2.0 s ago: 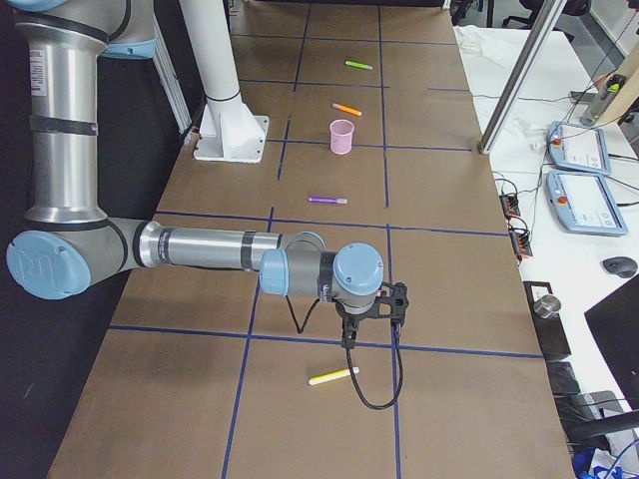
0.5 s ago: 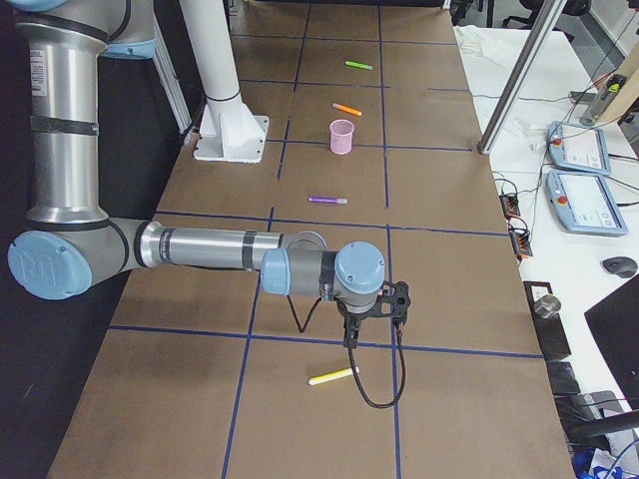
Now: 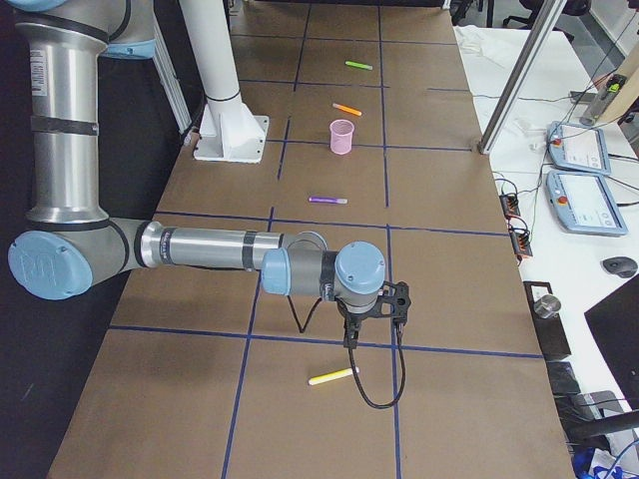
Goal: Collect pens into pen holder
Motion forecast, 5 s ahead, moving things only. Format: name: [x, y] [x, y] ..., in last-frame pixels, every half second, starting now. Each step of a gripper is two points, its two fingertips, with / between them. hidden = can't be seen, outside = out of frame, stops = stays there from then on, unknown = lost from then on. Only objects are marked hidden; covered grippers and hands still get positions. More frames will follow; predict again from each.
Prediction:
robot's left gripper: outside outside outside/[362, 4] [369, 21]/[363, 29] [367, 43]/[362, 51] [365, 53]/[362, 62] [367, 58]/[364, 67] [368, 60]/[365, 69] [367, 63]/[363, 71] [366, 64]/[362, 71] [364, 68]/[363, 70]

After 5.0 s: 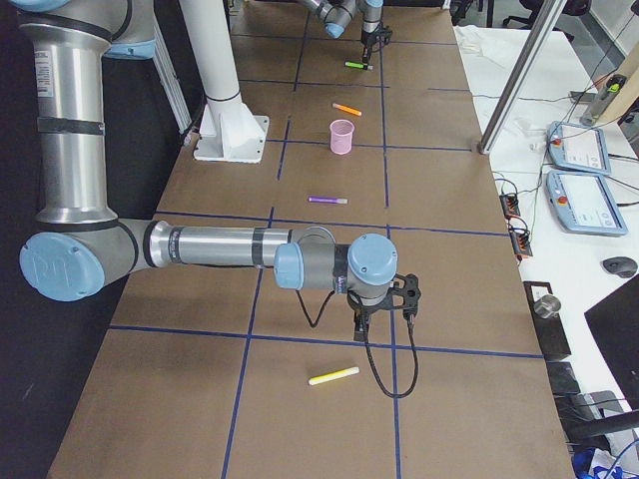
green pen: [358, 66] [364, 62] [370, 59] [376, 55] [363, 67] [349, 80] [342, 91] [349, 98] [356, 106] [359, 112] [355, 115]
robot's left gripper: [364, 68]/[363, 70] [366, 66]/[365, 68] [380, 58]/[379, 60] [386, 53]/[384, 54] [374, 61]/[371, 62] [356, 71]/[353, 70] [348, 89]/[346, 89] [359, 91]/[356, 92] [366, 104]/[363, 104] [365, 107]/[362, 107] [361, 110]/[358, 111]

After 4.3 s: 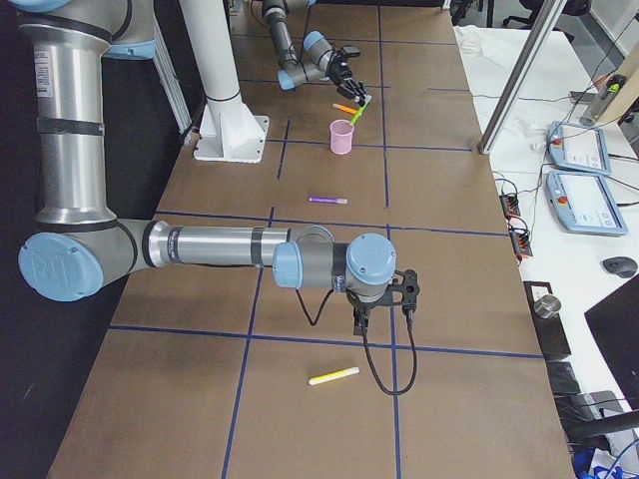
green pen: [360, 111] [356, 114] [351, 117] [347, 124] [345, 134] stops
robot's left gripper: [366, 106]/[363, 107] [362, 109]/[360, 110] [356, 114]/[353, 115] [354, 117]/[350, 117] [356, 114]/[346, 116] [366, 100]/[351, 102] [384, 78]/[372, 79] [391, 55]/[383, 56] [391, 27]/[387, 28] [384, 24]/[380, 25] [383, 24]/[379, 25]
robot's right gripper: [362, 288]/[360, 324] [362, 289]/[359, 325] [362, 289]/[359, 325] [362, 290]/[359, 325] [362, 289]/[359, 325] [363, 290]/[361, 326] [365, 293]/[366, 329] [359, 320]/[365, 355] [347, 341]/[353, 375] [343, 351]/[350, 384] [342, 353]/[349, 385]

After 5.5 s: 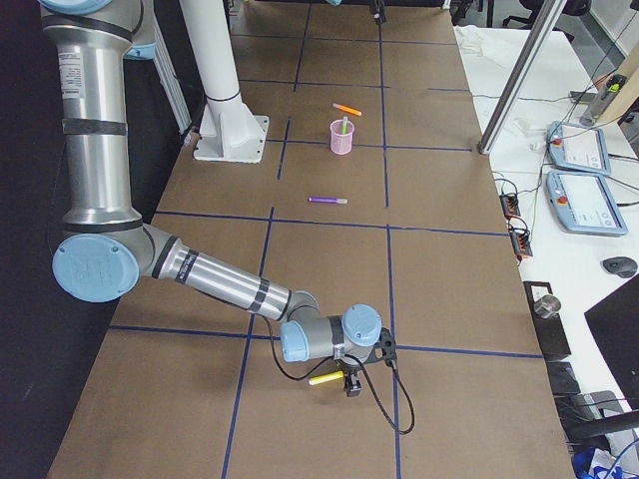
yellow pen: [333, 376] [335, 369] [337, 362] [346, 338] [371, 281] [395, 223] [390, 180] [384, 137] [377, 108] [367, 108] [356, 108]
robot's left gripper: [383, 24]/[378, 26] [383, 24]/[378, 26] [383, 24]/[378, 26] [382, 24]/[378, 26] [378, 30]/[374, 33] [368, 48]/[363, 52] [363, 69]/[357, 74] [358, 84]/[351, 92] stops
robot's right gripper: [341, 356]/[348, 388] [341, 365]/[345, 380] [342, 365]/[343, 372] [355, 340]/[357, 346] [385, 279]/[387, 285] [406, 207]/[408, 213] [408, 149]/[410, 153] [401, 117]/[402, 122] [382, 98]/[383, 102] [365, 92]/[367, 96] [358, 97]/[360, 100]

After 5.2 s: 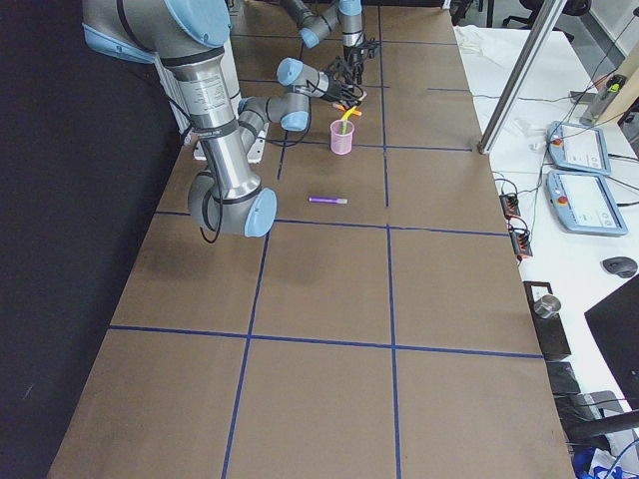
yellow pen: [352, 108] [350, 112] [347, 116] [347, 119] [344, 128] [341, 135] [341, 135] [341, 135] hidden hidden hidden
robot's left gripper: [358, 86]/[351, 94] [358, 86]/[351, 94] [358, 87]/[351, 95] [358, 87]/[351, 95] [358, 87]/[351, 95] [358, 88]/[351, 96] [358, 92]/[351, 100] [357, 99]/[350, 108] [356, 100]/[348, 110] [350, 105]/[342, 116] [350, 106]/[343, 117]
robot's right gripper: [358, 100]/[360, 103] [356, 105]/[357, 108] [352, 108]/[354, 111] [352, 112]/[353, 115] [350, 110]/[354, 116] [346, 100]/[355, 117] [358, 102]/[367, 120] [369, 113]/[374, 134] [374, 130]/[375, 151] [376, 145]/[376, 166] [376, 146]/[376, 167]

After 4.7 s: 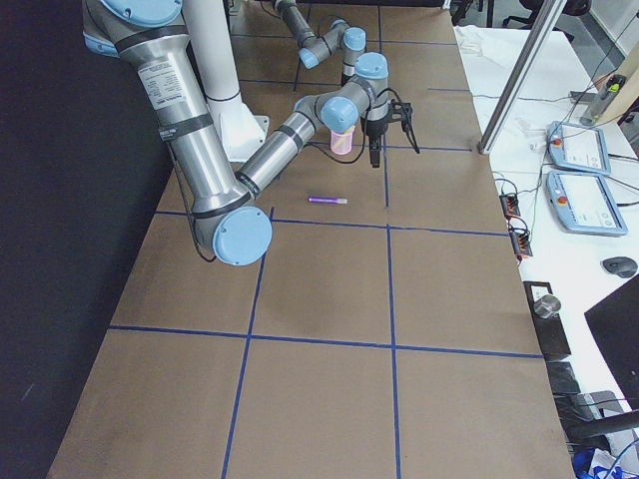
orange pen: hidden hidden hidden hidden hidden hidden hidden [364, 77] [359, 84] [354, 97] hidden
robot's left gripper: [350, 106]/[342, 116] [352, 106]/[344, 117] [353, 107]/[347, 117] [353, 110]/[349, 116] [351, 113]/[350, 115] [355, 109]/[354, 111] [371, 90]/[370, 92] [372, 75]/[370, 75] [367, 80]/[365, 80] [363, 99]/[360, 98] [358, 106]/[355, 106]
robot's right gripper: [376, 146]/[376, 167] [376, 146]/[375, 167] [376, 146]/[376, 167] [376, 146]/[375, 168] [376, 148]/[375, 169] [374, 148]/[373, 170] [366, 158]/[364, 180] [366, 167]/[363, 188] [365, 173]/[361, 194] stops

